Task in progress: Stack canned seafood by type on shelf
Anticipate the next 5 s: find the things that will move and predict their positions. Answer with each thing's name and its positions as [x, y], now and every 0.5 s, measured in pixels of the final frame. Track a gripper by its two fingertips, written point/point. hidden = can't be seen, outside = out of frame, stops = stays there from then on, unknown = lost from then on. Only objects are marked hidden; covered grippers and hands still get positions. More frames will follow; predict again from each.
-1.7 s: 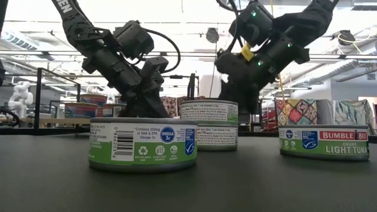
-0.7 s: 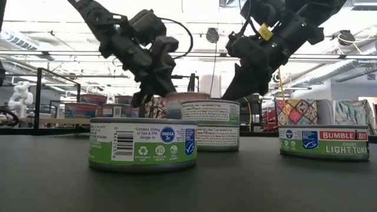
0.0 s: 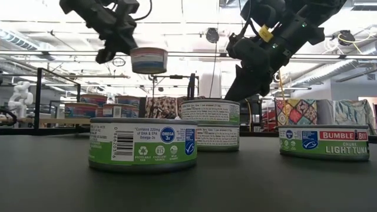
pink and blue salmon can: [149, 60] [123, 72] [102, 82] [89, 87] [85, 90] [83, 93] [82, 94] stops
left gripper: [133, 55]/[138, 51] [110, 65]/[116, 63] [93, 74]/[97, 73] [83, 79]/[86, 79] [79, 82]/[83, 82] [77, 85]/[81, 85] [75, 86]/[79, 87] [78, 82]/[83, 81] [81, 77]/[87, 74] [98, 62]/[103, 58] [55, 40]/[71, 36]
right gripper: [222, 102]/[227, 103] [222, 102]/[227, 103] [222, 102]/[227, 103] [222, 102]/[227, 103] [222, 102]/[227, 103] [222, 102]/[227, 103] [222, 102]/[227, 103] [222, 102]/[227, 103] [222, 102]/[227, 103] [218, 98]/[222, 100] [213, 92]/[217, 94]

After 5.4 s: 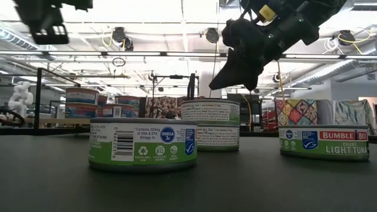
right gripper: [209, 86]/[213, 90] [197, 58]/[200, 61] outside outside outside outside outside outside outside outside outside

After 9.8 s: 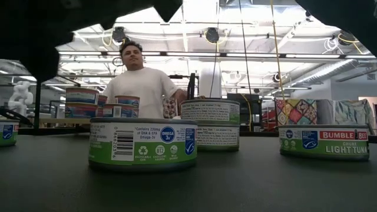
pink and blue salmon can: hidden hidden hidden hidden hidden hidden hidden hidden [9, 68] [60, 60] [111, 64]
left gripper: outside outside outside outside outside outside outside outside outside [53, 49]/[61, 44] [88, 58]/[94, 54]
right gripper: outside outside outside outside outside outside outside [18, 68]/[31, 79] [61, 60]/[70, 67] [146, 41]/[150, 46] [194, 26]/[197, 32]

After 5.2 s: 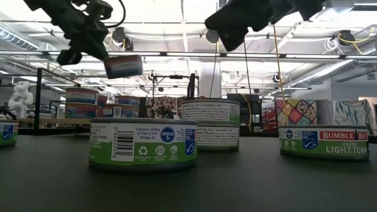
pink and blue salmon can: [124, 67] [126, 86] [122, 90] [119, 96] stops
left gripper: [104, 61]/[110, 58] [110, 79]/[115, 77] [108, 85]/[112, 83] [104, 90]/[109, 89] [105, 89]/[110, 87] [114, 79]/[119, 76] [125, 62]/[129, 57] [128, 59]/[132, 53] [125, 48]/[131, 44] outside [26, 48]/[32, 47]
right gripper: [204, 22]/[208, 28] [206, 22]/[209, 28] [206, 23]/[209, 29] [206, 24]/[209, 29] [206, 24]/[209, 29] [207, 25]/[210, 31] [208, 28]/[211, 33] [207, 27]/[211, 33] [207, 26]/[211, 32] [208, 20]/[211, 26] [220, 8]/[224, 14]

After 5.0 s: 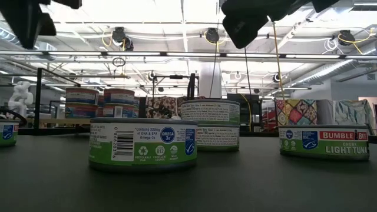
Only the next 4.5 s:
green tuna can: [3, 133] [3, 133] [3, 133] [3, 133] [3, 133] [3, 133] [3, 133] [1, 133] [3, 133] [15, 128]
left gripper: [26, 48]/[32, 47] [0, 88]/[4, 87] [0, 106]/[5, 106] [0, 113]/[11, 114] [0, 120]/[8, 122] [0, 122]/[10, 123] [0, 123]/[9, 124] [0, 123]/[6, 124] [0, 124]/[5, 124] [17, 118]/[23, 116]
right gripper: [220, 7]/[224, 14] [222, 14]/[226, 20] [221, 17]/[226, 22] [223, 15]/[227, 20] [213, 21]/[217, 26] [178, 36]/[183, 42] [160, 35]/[163, 43] [141, 41]/[144, 49] [138, 43]/[141, 51] [143, 51]/[146, 59]

